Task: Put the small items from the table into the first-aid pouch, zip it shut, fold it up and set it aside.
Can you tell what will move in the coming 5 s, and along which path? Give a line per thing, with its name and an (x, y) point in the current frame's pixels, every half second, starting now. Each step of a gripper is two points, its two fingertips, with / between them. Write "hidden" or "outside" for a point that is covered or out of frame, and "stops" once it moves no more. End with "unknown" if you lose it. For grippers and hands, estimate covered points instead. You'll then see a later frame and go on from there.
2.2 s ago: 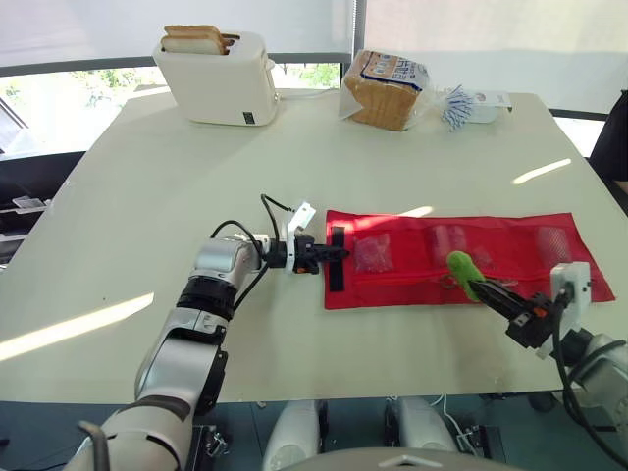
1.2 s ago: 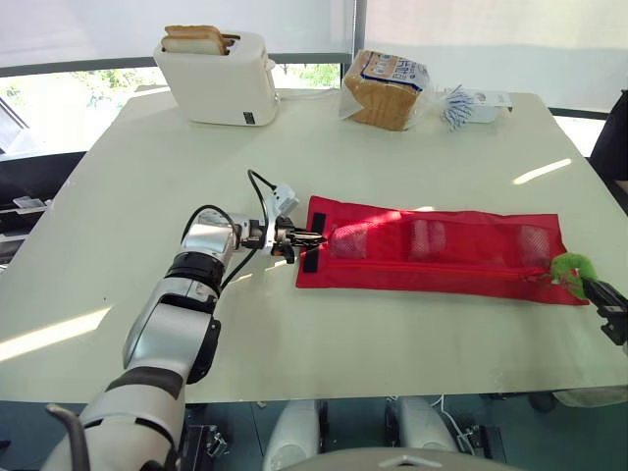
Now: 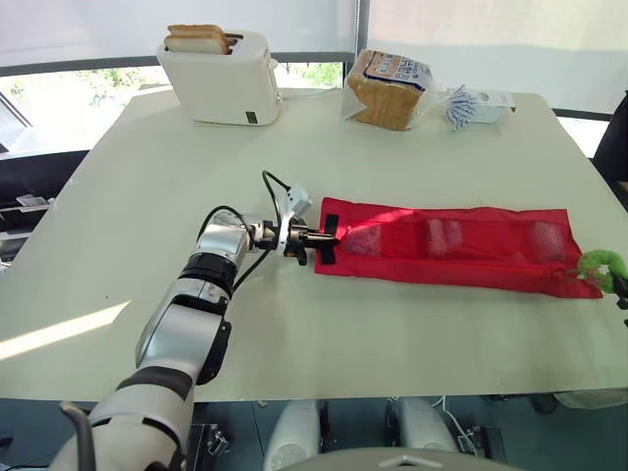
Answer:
red first-aid pouch: (451, 248) (451, 247) (456, 246) (458, 247) (459, 247) (443, 247) (426, 246) (419, 246) (418, 246) (414, 245) (410, 244)
green plush zipper ring: (603, 270) (605, 267) (609, 268) hidden hidden hidden hidden (597, 286) (596, 285) (583, 281) (564, 280)
left gripper: (339, 239)/(338, 242) (339, 240)/(338, 243) (343, 241)/(341, 244) (340, 241)/(338, 243) (335, 239)/(333, 242) (316, 233)/(319, 242) (298, 227)/(306, 242) (295, 213)/(300, 245) (340, 205)/(327, 260) (371, 216)/(350, 280) (376, 216)/(356, 280)
right gripper: (611, 277)/(617, 274) (615, 277)/(621, 274) (622, 277)/(626, 274) outside outside outside outside (565, 298)/(606, 295) (541, 297)/(576, 298) (532, 278)/(556, 282) (526, 280)/(533, 277)

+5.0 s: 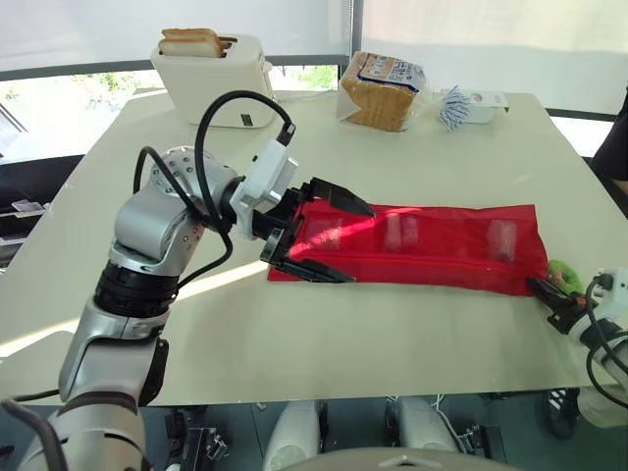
red first-aid pouch: (410, 244) (469, 255) (436, 251) (402, 246) (395, 246) (390, 245) (389, 252) (413, 287) (414, 280) (415, 280) (420, 281)
green plush zipper ring: (564, 280) hidden hidden (437, 225) (434, 228) (418, 232) (407, 242) (427, 280) (429, 277) (426, 281) (432, 282)
left gripper: (376, 216)/(356, 280) (374, 208)/(355, 273) (373, 204)/(357, 268) (373, 200)/(359, 264) (373, 199)/(359, 263) (372, 199)/(358, 263) (371, 199)/(357, 264) (367, 203)/(353, 267) (358, 205)/(348, 266) (334, 224)/(338, 272) (309, 262)/(336, 278)
right gripper: (526, 280)/(533, 277) (597, 279)/(601, 276) (519, 288)/(530, 269) (441, 297)/(458, 262) (465, 265)/(491, 244) (459, 266)/(483, 260) (454, 271)/(459, 268) (495, 294)/(500, 287) (495, 282)/(505, 265) (499, 278)/(517, 238) (488, 267)/(499, 215)

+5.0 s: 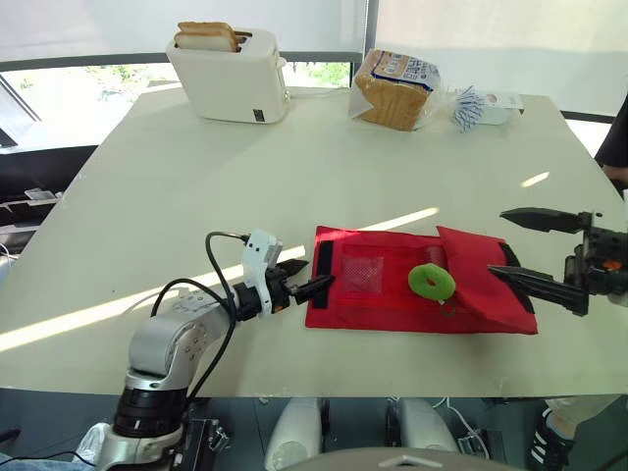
red first-aid pouch: (420, 281) (420, 281) (421, 282) (421, 283) (422, 283) (423, 283) (423, 287) (395, 276) (357, 256) stops
green plush zipper ring: (432, 282) (432, 282) (432, 283) (433, 284) (434, 284) (435, 285) (436, 288) (406, 289) (367, 290) (376, 292) (379, 294)
left gripper: (309, 262)/(336, 278) (316, 260)/(332, 271) (324, 257)/(329, 264) (321, 251)/(318, 254) (320, 250)/(317, 254) (347, 261)/(343, 266) (347, 281)/(343, 284) (318, 268)/(314, 271) (288, 250)/(283, 253) (293, 253)/(287, 256) (280, 267)/(276, 270)
right gripper: (488, 267)/(499, 215) (485, 269)/(498, 216) (483, 270)/(497, 216) (481, 274)/(496, 220) (481, 277)/(497, 225) (481, 275)/(497, 223) (480, 278)/(495, 223) (478, 277)/(492, 222) (473, 275)/(489, 222) (467, 275)/(484, 222) (466, 277)/(482, 223)

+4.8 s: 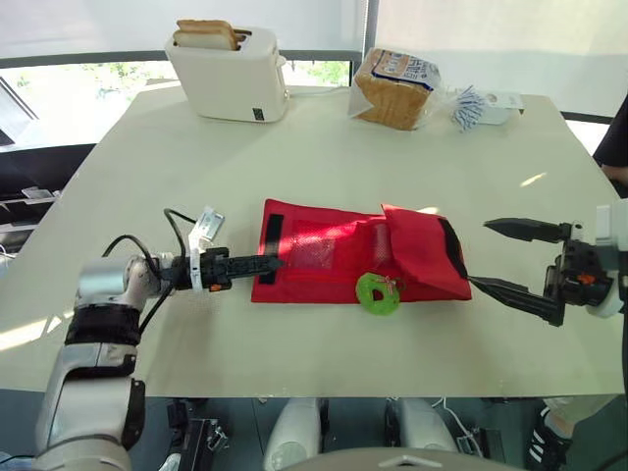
red first-aid pouch: (359, 255) (359, 260) (358, 257) (355, 245) (353, 234) (362, 228) (375, 226) (380, 228) (385, 237) (391, 242) (396, 242)
green plush zipper ring: (378, 293) (381, 297) (379, 295) (371, 288) (363, 281) (362, 278) (368, 280) (372, 283) (374, 284) (377, 284) (379, 284)
left gripper: (283, 263)/(278, 266) (276, 274)/(272, 277) (278, 266)/(274, 270) (288, 238)/(285, 241) (299, 209)/(295, 213) (335, 191)/(332, 194) (391, 193)/(388, 197) (416, 209)/(413, 213) (422, 228)/(419, 231) (426, 240)/(430, 246) (427, 242)/(438, 255)
right gripper: (467, 278)/(483, 225) (464, 275)/(479, 220) (454, 270)/(467, 222) (435, 261)/(444, 230) (417, 252)/(422, 238) (396, 249)/(399, 244) (382, 260)/(386, 256) (410, 274)/(419, 261) (470, 280)/(492, 249) (503, 282)/(532, 242) (501, 282)/(530, 241)

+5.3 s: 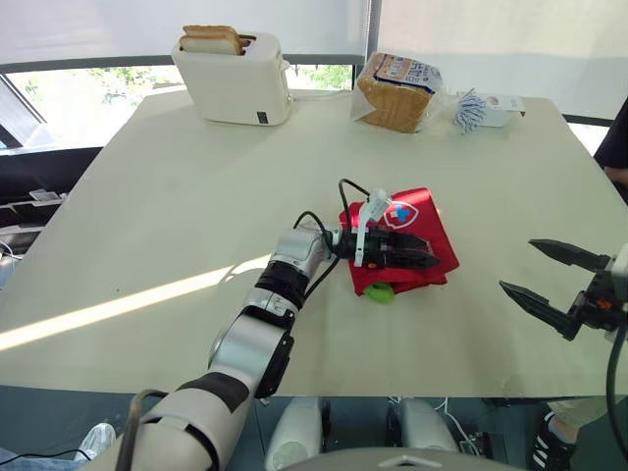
red first-aid pouch: (397, 242) (398, 243) (397, 245) (392, 244) (390, 243) (390, 244) (383, 245) (379, 245) (375, 245) (407, 234) (464, 214)
green plush zipper ring: (380, 284) (378, 283) (376, 285) (372, 286) (370, 285) (370, 284) (364, 285) (359, 286) (353, 287) (378, 265) (425, 229)
left gripper: (428, 242)/(440, 260) (445, 216)/(456, 234) (442, 241)/(447, 249) (406, 218)/(408, 223) (358, 208)/(359, 212) (321, 214)/(324, 234) (316, 194)/(322, 240) (317, 196)/(323, 243) (317, 198)/(322, 246) (313, 196)/(321, 243) (309, 190)/(320, 237)
right gripper: (498, 282)/(528, 241) (496, 283)/(526, 243) (496, 284)/(526, 244) (489, 273)/(516, 242) (463, 243)/(478, 226) (421, 213)/(424, 210) (407, 218)/(411, 215) (406, 231)/(417, 223) (394, 247)/(403, 241) (416, 246)/(427, 247) (466, 237)/(486, 244)

